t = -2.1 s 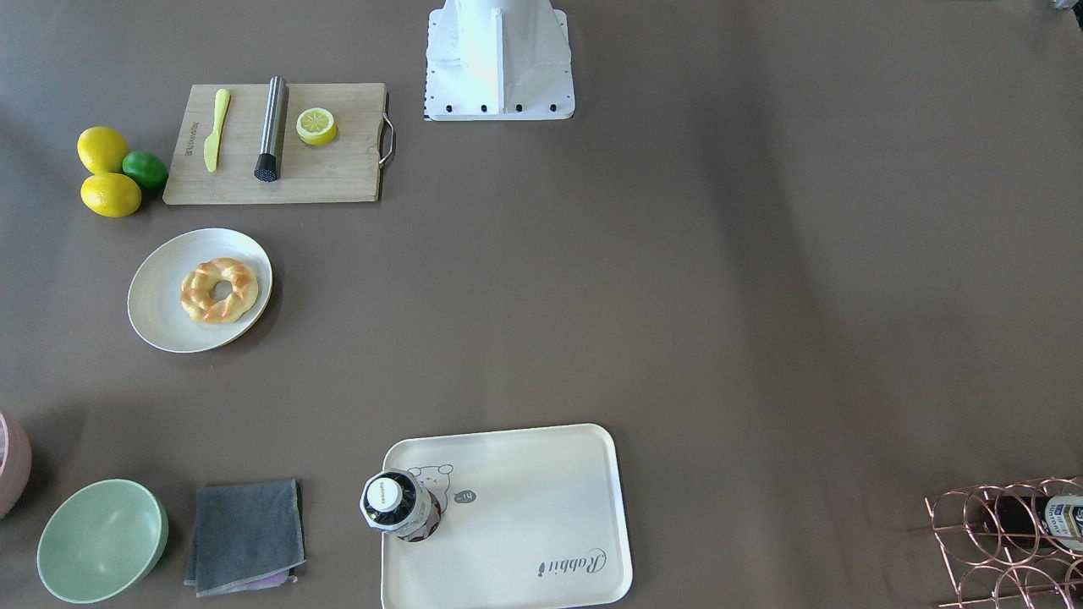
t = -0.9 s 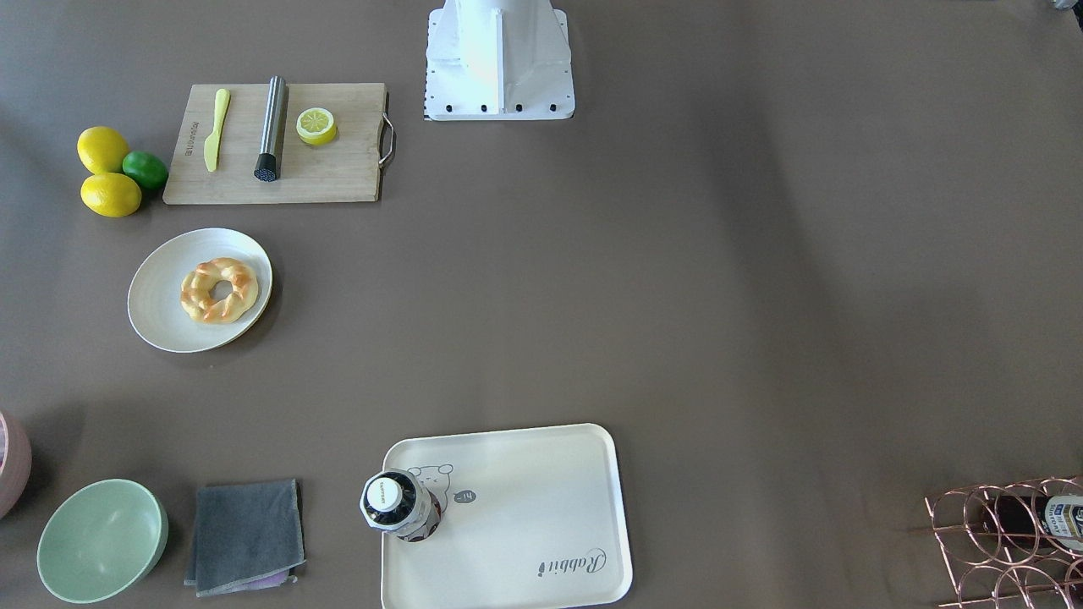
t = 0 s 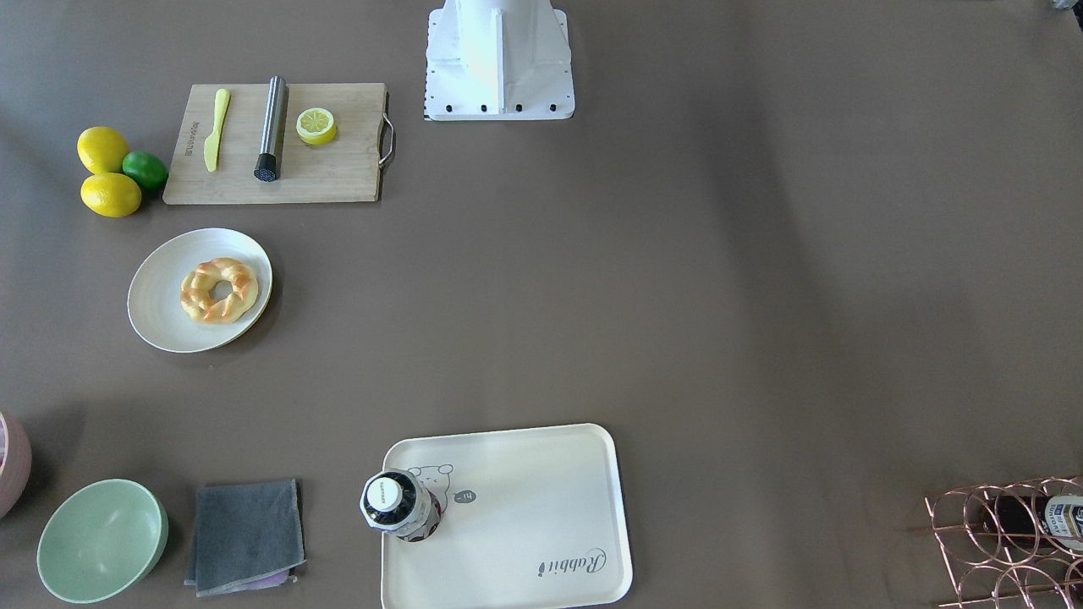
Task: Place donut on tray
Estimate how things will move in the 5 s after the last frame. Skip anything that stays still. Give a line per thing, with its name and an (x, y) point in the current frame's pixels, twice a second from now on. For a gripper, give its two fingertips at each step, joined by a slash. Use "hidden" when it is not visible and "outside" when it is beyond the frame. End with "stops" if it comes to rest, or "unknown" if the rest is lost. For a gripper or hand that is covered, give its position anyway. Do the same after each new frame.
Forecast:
white plate: (200, 291) (200, 291) (200, 291) (200, 291) (200, 291) (200, 291) (200, 293) (241, 290) (314, 282) (387, 274) (456, 256)
golden twisted donut: (220, 291) (220, 291) (220, 291) (220, 291) (220, 291) (220, 291) (219, 292) (259, 289) (331, 282) (403, 275) (470, 259)
robot's left gripper: outside outside outside outside outside outside outside outside outside (982, 207)/(931, 206) (785, 203)/(737, 202)
robot's right gripper: outside outside outside (56, 279)/outside (112, 282)/(69, 286) (145, 299)/(107, 306) (141, 304)/(124, 308) (165, 305)/(163, 306) (227, 308)/(225, 308) (311, 289)/(309, 289) (409, 261)/(407, 261)

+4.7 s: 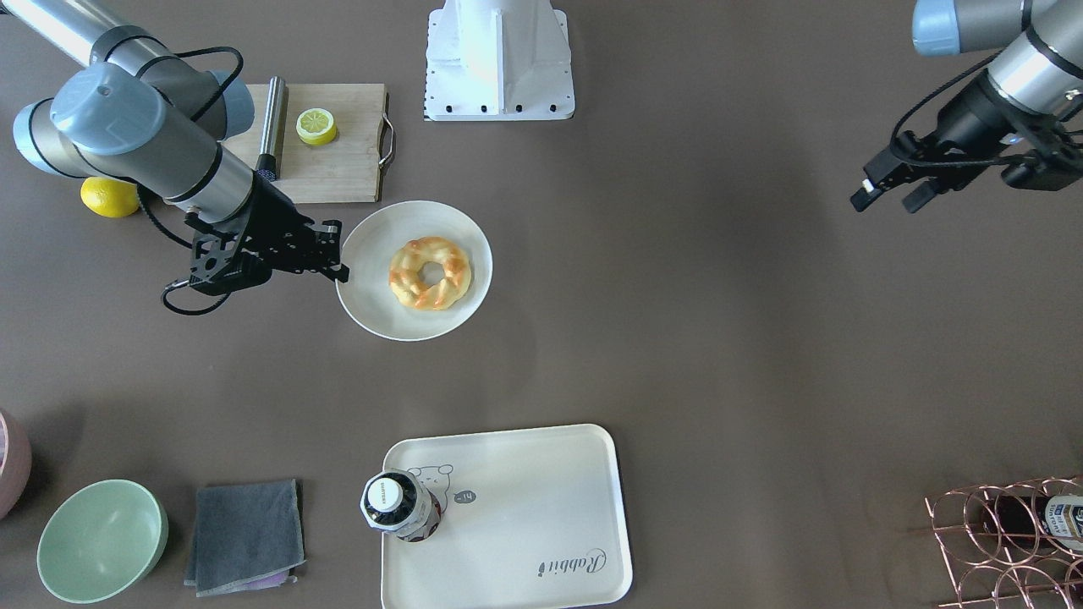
white plate: (415, 271) (481, 247) (547, 223) (562, 215) (562, 208) (557, 208) (546, 234) (531, 273) (537, 348) (548, 434) (558, 513)
golden twisted donut: (430, 272) (495, 250) (559, 228) (573, 220) (572, 215) (569, 214) (558, 240) (543, 279) (548, 352) (559, 436) (568, 513)
robot's left gripper: (901, 208)/(852, 206) (736, 201)/(688, 201) (658, 191)/(612, 194) (642, 192)/(608, 195) (642, 194)/(612, 196) (629, 195)/(622, 196) (610, 196)/(609, 197) (591, 237)/(590, 238) (607, 346)/(606, 346) (618, 432)/(617, 433) (617, 466)/(616, 467)
robot's right gripper: (348, 278)/(346, 279) (434, 250)/(431, 251) (485, 227)/(482, 227) (494, 219)/(491, 219) (492, 213)/(489, 213) (489, 213)/(486, 214) (479, 218)/(462, 220) (454, 222)/(395, 230) (395, 233)/(334, 242) (308, 249)/(244, 262) (213, 255)/(146, 272)

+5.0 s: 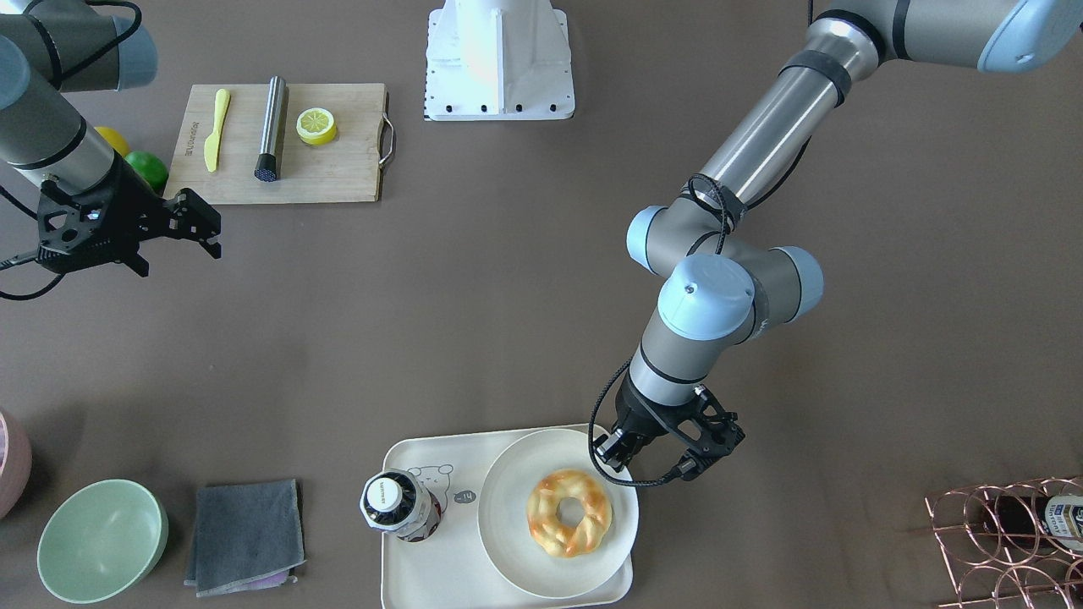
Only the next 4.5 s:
golden twisted donut: (569, 513) (562, 517) (555, 521) stops
robot's left gripper: (619, 463)/(617, 464) (603, 471)/(601, 472) (631, 432)/(590, 455) (746, 323)/(687, 338) (906, 237)/(837, 243) outside/(1016, 164) outside outside stops
robot's right gripper: (218, 255)/(151, 272) (193, 254)/(125, 272) (167, 256)/(98, 274) (89, 261)/(15, 280) outside outside stops

